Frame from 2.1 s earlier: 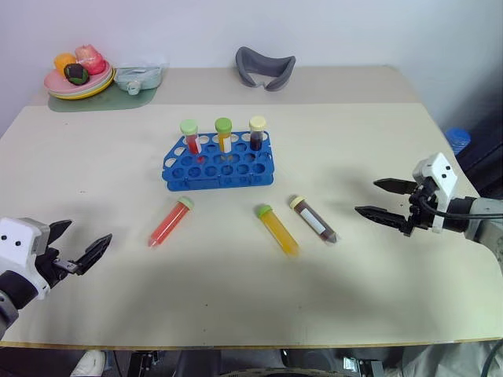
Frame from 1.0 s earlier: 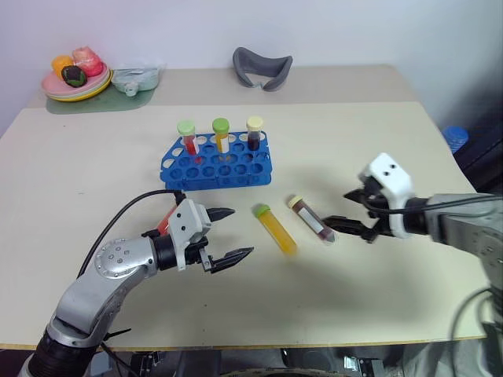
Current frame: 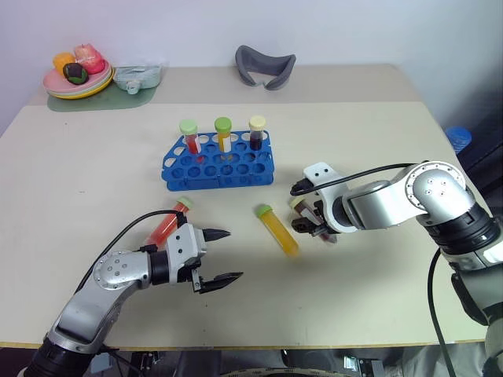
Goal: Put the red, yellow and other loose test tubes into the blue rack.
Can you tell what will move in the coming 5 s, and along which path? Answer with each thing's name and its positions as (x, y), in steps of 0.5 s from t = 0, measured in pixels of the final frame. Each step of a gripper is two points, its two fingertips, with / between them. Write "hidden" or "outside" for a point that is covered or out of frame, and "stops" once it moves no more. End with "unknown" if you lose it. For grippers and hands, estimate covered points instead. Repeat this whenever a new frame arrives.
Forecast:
dark brown test tube with cream cap: (314, 220) (314, 220) (315, 219) (306, 211) (269, 170) (242, 139) (251, 144) (251, 150) (254, 158) stops
left gripper: (231, 234)/(244, 273) (233, 230)/(247, 271) (232, 229)/(246, 269) (226, 227)/(243, 264) (207, 207)/(230, 235) (191, 191)/(220, 212) (191, 193)/(221, 213) (193, 193)/(222, 214) (194, 195)/(223, 216) (198, 202)/(225, 225) (204, 211)/(228, 238)
right gripper: (318, 206)/(293, 225) (317, 205)/(295, 220) (317, 210)/(304, 217) (308, 200)/(294, 208) (274, 158)/(257, 165) (249, 125)/(230, 132) (259, 131)/(240, 137) (259, 132)/(238, 141) (270, 128)/(243, 147) (300, 177)/(281, 201) (285, 200)/(264, 223)

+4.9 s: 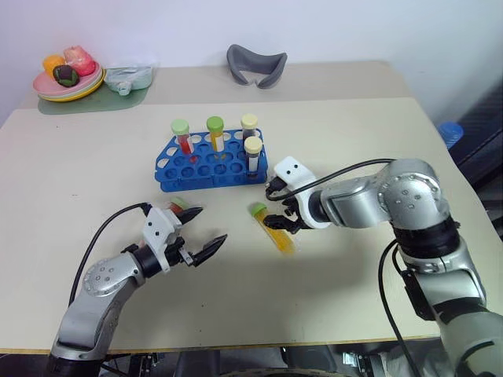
yellow test tube with green cap: (273, 229) (273, 229) (279, 226) (285, 223) (255, 194) (204, 148) (209, 142) (213, 144) (217, 146) (221, 151) (226, 159)
left gripper: (203, 208)/(228, 234) (207, 222)/(229, 252) (213, 232)/(232, 265) (214, 234)/(233, 268) (205, 227)/(227, 256) (188, 214)/(215, 236) (166, 195)/(200, 211) (155, 184)/(193, 197) (158, 186)/(195, 198) (159, 185)/(196, 199) (154, 188)/(192, 199)
right gripper: (284, 198)/(264, 221) (285, 208)/(265, 227) (285, 216)/(270, 225) (287, 215)/(274, 222) (258, 184)/(243, 194) (209, 133)/(190, 147) (213, 128)/(194, 139) (216, 131)/(199, 140) (221, 134)/(204, 143) (225, 130)/(203, 144) (227, 125)/(200, 154)

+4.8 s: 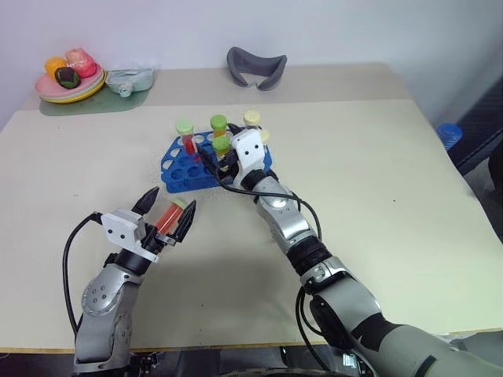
red test tube with light green cap: (171, 222) (171, 222) (171, 222) (171, 222) (168, 221) (163, 219) (141, 219) (164, 136) (189, 146) (195, 151) (197, 152)
yellow test tube with green cap: (224, 159) (228, 159) (229, 159) (228, 159) (229, 159) (230, 159) (228, 159) (234, 158) stops
left gripper: (160, 186)/(196, 200) (147, 192)/(186, 199) (138, 199)/(173, 211) (147, 206)/(177, 225) (155, 209)/(181, 226) (155, 211)/(172, 221) (138, 209)/(152, 217) (152, 127)/(175, 130) (177, 139)/(198, 141) (185, 145)/(204, 146) (187, 146)/(206, 146)
right gripper: (228, 123)/(196, 145) (225, 128)/(204, 166) (232, 161)/(224, 209) (239, 194)/(240, 244) (240, 202)/(242, 254) (237, 205)/(241, 257) (237, 208)/(240, 261) (263, 183)/(251, 221) (272, 184)/(257, 220) stops

